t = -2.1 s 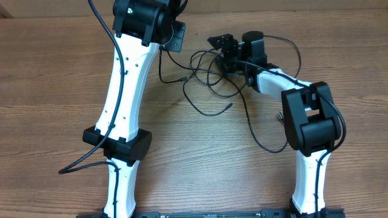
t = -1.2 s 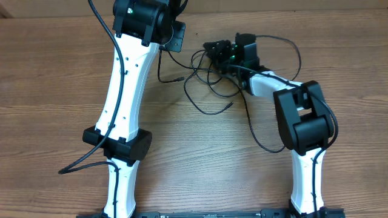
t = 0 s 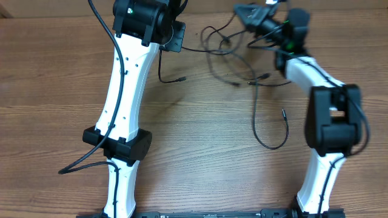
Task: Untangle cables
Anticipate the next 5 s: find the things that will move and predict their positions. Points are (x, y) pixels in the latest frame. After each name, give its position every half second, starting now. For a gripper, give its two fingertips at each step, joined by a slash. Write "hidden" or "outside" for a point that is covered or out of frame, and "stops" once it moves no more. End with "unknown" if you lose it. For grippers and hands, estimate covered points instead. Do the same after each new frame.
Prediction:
long black cable with silver plugs: (229, 88) (241, 81) (248, 84) (251, 78) (245, 76) (242, 78) (224, 75) (197, 69) (168, 72) (165, 92) (181, 108)
short black USB cable: (229, 44) (281, 31) (316, 37) (348, 68) (363, 96) (360, 104) (350, 105) (338, 105) (303, 106) (269, 108) (269, 108)
thin black USB cable: (261, 58) (273, 56) (275, 59) (289, 73) (299, 83) (298, 89) (292, 90) (285, 88) (273, 89) (264, 92) (264, 92)
robot's left gripper: (165, 39)/(165, 39) (165, 39)/(166, 39) (165, 39)/(166, 39) (153, 36)/(153, 36) (137, 34)/(137, 34) (140, 35)/(140, 35) (143, 35)/(143, 35) (123, 32)/(123, 32) (13, 34)/(14, 34) (34, 33)/(64, 23) (52, 37)/(90, 27)
robot's right gripper: (237, 7)/(237, 7) outside (349, 11)/(349, 11) outside outside outside outside (332, 39)/(361, 51) (317, 47)/(347, 57) (283, 62)/(312, 67) (264, 91)/(292, 96)

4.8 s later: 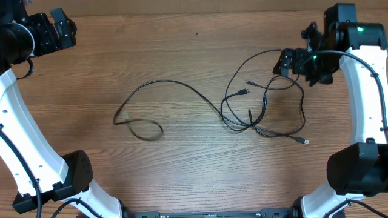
long black cable with silver plugs: (181, 108) (181, 109) (181, 109) (181, 109) (181, 109) (181, 109) (181, 109) (181, 103) (187, 99) (201, 97) (201, 97)
short black USB cable: (269, 108) (269, 108) (269, 108) (269, 108) (269, 109) (269, 109) (269, 110) (278, 83) (299, 49) (351, 47) (370, 115)
thin black USB cable: (264, 92) (264, 92) (264, 92) (264, 92) (264, 92) (264, 92) (264, 93) (269, 85) (277, 75) (284, 82) (284, 84)
robot's left gripper: (38, 38)/(77, 26) (80, 33)/(119, 30) (96, 32)/(137, 34) (99, 37)/(138, 38) stops
robot's right gripper: (274, 74)/(303, 80) (254, 96)/(280, 103) (256, 79)/(277, 95) (258, 80)/(270, 91) (270, 88)/(279, 94) (271, 89)/(277, 93) (272, 91)/(272, 91) (282, 65)/(282, 65) outside outside outside

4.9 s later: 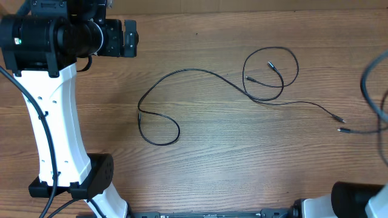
short black USB cable: (375, 128) (353, 59) (354, 60) (354, 60) (354, 60) (354, 60) (355, 58) (355, 54) stops
robot's left gripper: (99, 37)/(138, 39) (99, 38)/(139, 38) (102, 39)/(141, 37) (111, 39)/(150, 39) (110, 39)/(150, 40) (109, 39)/(149, 39) (109, 39)/(149, 39) (109, 39)/(149, 39) (109, 37)/(149, 36) (101, 39)/(142, 38) (97, 38)/(138, 37)
robot's right gripper: outside outside outside (377, 52)/outside (344, 95)/(363, 115) (357, 95)/(369, 107) (367, 83)/(378, 93) (369, 71)/(383, 81) (356, 71)/(380, 87) (324, 66)/(349, 83) (312, 71)/(336, 89)

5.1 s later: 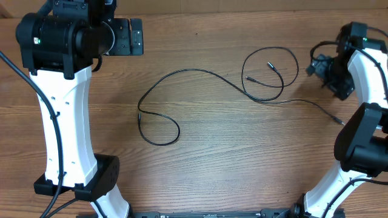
robot's right gripper: (311, 77)/(334, 95) (305, 88)/(327, 106) (304, 86)/(325, 104) (313, 91)/(318, 95) (330, 74)/(334, 78) outside (347, 72)/(367, 90) (330, 78)/(354, 100) (312, 91)/(337, 114) (280, 109)/(297, 132) (279, 91)/(287, 116)

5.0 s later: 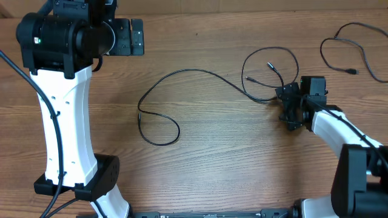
long black cable with silver plugs: (201, 97) (201, 97) (202, 93) (211, 94) (213, 101) (217, 108) (218, 110) stops
thin black USB cable: (284, 84) (285, 85) (289, 68) (328, 61) (341, 82) (333, 113) (332, 133) (329, 148) (327, 154) stops
robot's right gripper: (279, 91)/(287, 116) (295, 105)/(295, 105) (306, 58)/(306, 58) outside outside outside outside outside outside outside (376, 69)/outside

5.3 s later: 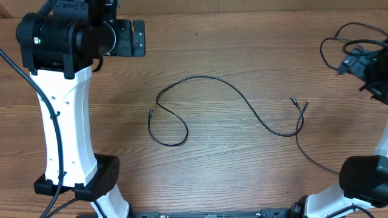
thin black USB cable: (327, 154) (327, 154) (327, 154) (327, 154) (327, 154) (327, 154) (327, 154) (327, 154) (327, 154) (329, 147) (336, 123)
robot's right gripper: (340, 75)/(372, 95) (313, 100)/(344, 118) (295, 131)/(320, 149) (310, 143)/(323, 170) (319, 148)/(326, 177) (337, 158)/(339, 187) (344, 156)/(345, 185) (343, 161)/(343, 190) (343, 174)/(343, 177) (349, 170)/(349, 170) outside

